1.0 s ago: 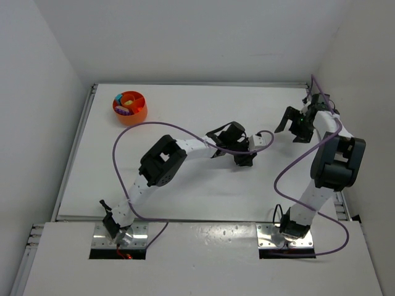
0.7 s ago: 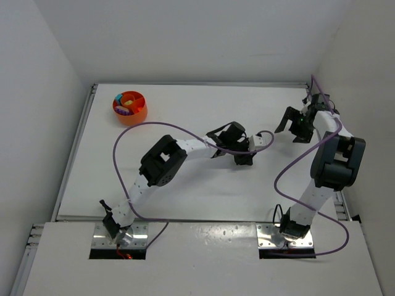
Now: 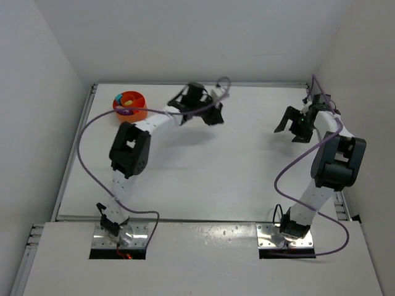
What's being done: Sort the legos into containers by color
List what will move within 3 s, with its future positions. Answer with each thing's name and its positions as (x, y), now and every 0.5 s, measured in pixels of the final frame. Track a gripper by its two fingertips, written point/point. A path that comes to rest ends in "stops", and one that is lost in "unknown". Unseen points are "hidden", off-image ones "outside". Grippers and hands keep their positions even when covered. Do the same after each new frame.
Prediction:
robot's left gripper: (220, 118)/(222, 120) (152, 80)/(155, 80) (137, 83)/(139, 84) (131, 88)/(134, 89) (130, 91)/(133, 92) (127, 92)/(137, 94) (130, 87)/(147, 91)
robot's right gripper: (276, 132)/(292, 140) (274, 130)/(289, 138) (273, 129)/(288, 136) (269, 127)/(284, 134) stops

